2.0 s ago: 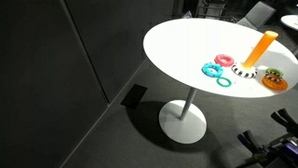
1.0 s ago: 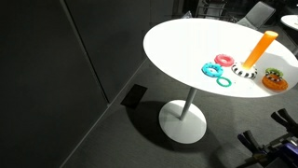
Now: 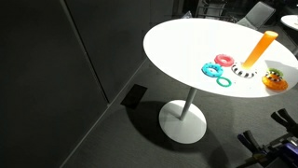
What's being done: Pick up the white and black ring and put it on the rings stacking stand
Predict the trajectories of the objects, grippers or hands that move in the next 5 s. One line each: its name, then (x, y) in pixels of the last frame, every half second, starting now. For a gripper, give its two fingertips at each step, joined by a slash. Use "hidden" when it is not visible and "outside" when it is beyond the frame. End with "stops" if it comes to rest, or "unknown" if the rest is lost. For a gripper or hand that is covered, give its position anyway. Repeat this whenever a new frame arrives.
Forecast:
black and white striped ring: (273, 77) (273, 77) (273, 77) (273, 77) (273, 77) (273, 77) (273, 77) (273, 77) (275, 71) (279, 61) (283, 48)
gripper: outside outside outside outside/(296, 62) (294, 66)/(283, 72) (284, 70)/(273, 76) (277, 71)/(266, 78) (273, 73)/(264, 79) (271, 73)/(264, 76) (275, 62)/(268, 66) (282, 47)/(274, 50)

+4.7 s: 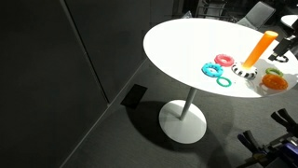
black and white striped ring: (280, 58) (285, 44) (289, 29) (289, 25) (285, 28) (282, 30) (279, 32) (276, 33) (275, 34) (272, 37) (267, 43)
gripper: (278, 57)/(270, 61) (284, 41)/(276, 44) (289, 28)/(281, 31) (287, 25)/(279, 28) (282, 27)/(275, 30) (279, 29)/(272, 33) (276, 31)/(270, 35) (274, 31)/(267, 35) (273, 31)/(267, 35) (270, 35)/(263, 38) (271, 37)/(262, 41)

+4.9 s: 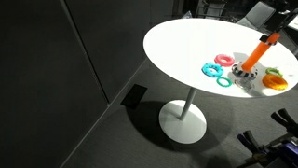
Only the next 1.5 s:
black and white striped ring: (269, 40) (262, 50) (254, 60) (247, 69)
gripper: (269, 38)/(262, 41) (275, 35)/(266, 39) (294, 28)/(284, 35) outside/(296, 32)

